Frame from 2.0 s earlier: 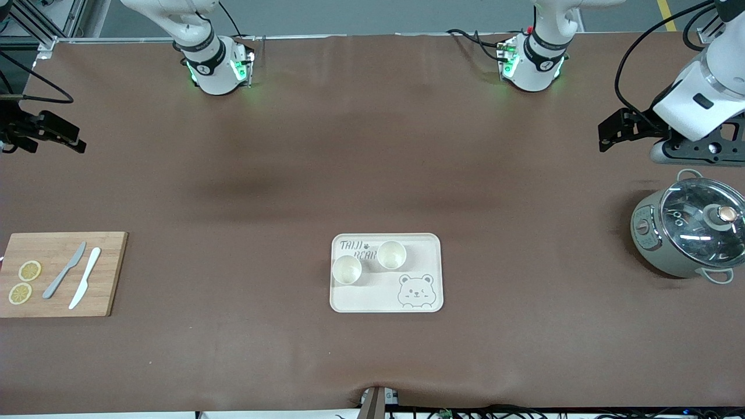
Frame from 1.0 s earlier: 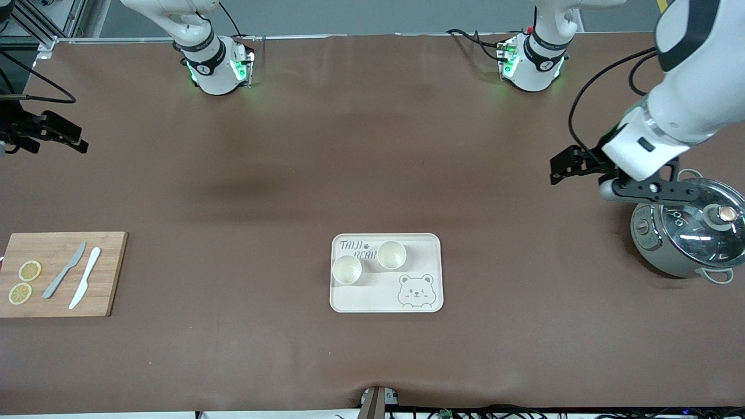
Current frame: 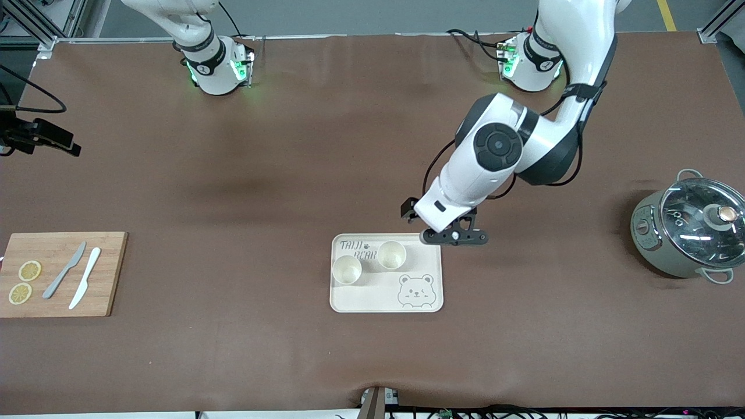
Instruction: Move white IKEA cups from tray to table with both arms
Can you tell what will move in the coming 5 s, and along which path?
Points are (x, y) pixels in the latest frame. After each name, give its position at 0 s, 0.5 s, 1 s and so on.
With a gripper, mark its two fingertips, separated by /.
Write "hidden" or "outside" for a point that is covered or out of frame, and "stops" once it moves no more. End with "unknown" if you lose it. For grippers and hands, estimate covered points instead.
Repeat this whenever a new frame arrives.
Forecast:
white cup: (391, 255) (391, 255) (391, 255) (391, 255) (391, 255) (391, 255) (391, 255) (392, 255) (393, 256) (404, 249) (447, 225)
robot's left gripper: (410, 220)/(446, 222) (402, 249)/(438, 250) (392, 249)/(425, 250) (392, 253)/(425, 253) (394, 254)/(426, 254) (393, 257)/(424, 256) (392, 258)/(423, 257) (387, 263)/(417, 261) (398, 264)/(404, 264) (410, 257)/(411, 257) (464, 228)/(465, 228)
robot's right gripper: (35, 150)/(78, 152) (11, 147)/(57, 149) (28, 152)/(75, 152) (101, 179)/(147, 170) (171, 215)/(212, 212) (246, 234)/(281, 238) (293, 247)/(326, 252) (297, 262)/(329, 268) (304, 268)/(335, 273) (311, 267)/(342, 272) (312, 267)/(342, 272)

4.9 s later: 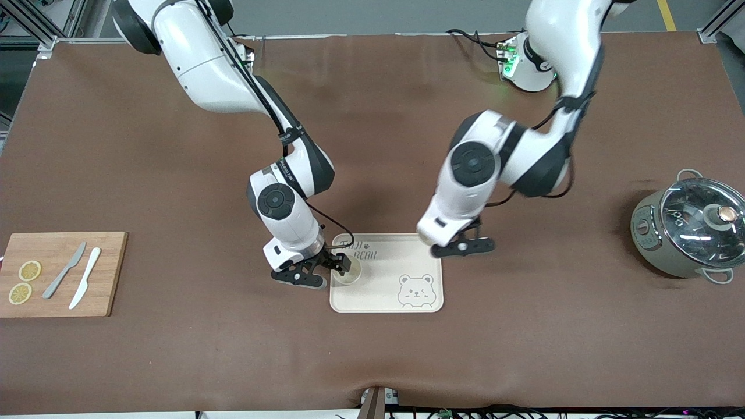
white cup: (432, 229) (512, 210) (510, 214) (505, 224) (502, 230) stops
white cup: (347, 270) (347, 270) (347, 270) (347, 270) (344, 269) (343, 269) (333, 258) (265, 243) (181, 237) (153, 242) (156, 250)
robot's left gripper: (447, 233)/(448, 233) (524, 214)/(526, 214) (521, 219)/(522, 219) (514, 230)/(516, 230) (510, 236)/(512, 236) (506, 235)/(515, 236) (500, 225)/(529, 228) (510, 204)/(543, 208) (544, 225)/(581, 227) (575, 244)/(614, 245) (591, 239)/(633, 239)
robot's right gripper: (311, 268)/(342, 272) (315, 266)/(346, 270) (320, 266)/(351, 270) (322, 267)/(350, 270) (333, 271)/(338, 271) (334, 271)/(336, 271) (338, 265)/(339, 265) (256, 244)/(258, 245) (155, 238)/(157, 237) (138, 250)/(140, 250) (145, 257)/(146, 256)

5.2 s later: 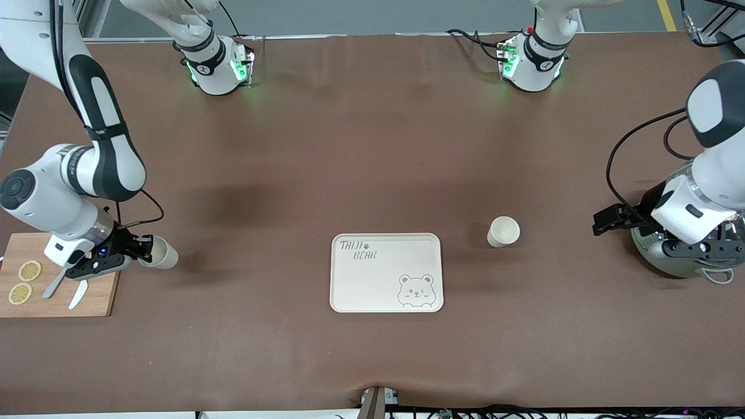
robot's left gripper: (596, 232)/(639, 233) (593, 222)/(637, 224) (595, 223)/(639, 225) (591, 223)/(636, 225) (588, 225)/(633, 227) (587, 226)/(631, 228) (593, 231)/(637, 232) (604, 238)/(650, 239) (625, 208)/(676, 210) (636, 148)/(691, 151) (638, 143)/(694, 146)
robot's right gripper: (147, 260)/(149, 259) (156, 262)/(158, 262) (159, 264)/(161, 264) (161, 264)/(163, 263) (160, 265)/(165, 263) (145, 270)/(173, 262) (100, 255)/(136, 243) (53, 196)/(96, 188) (35, 167)/(81, 162) stops

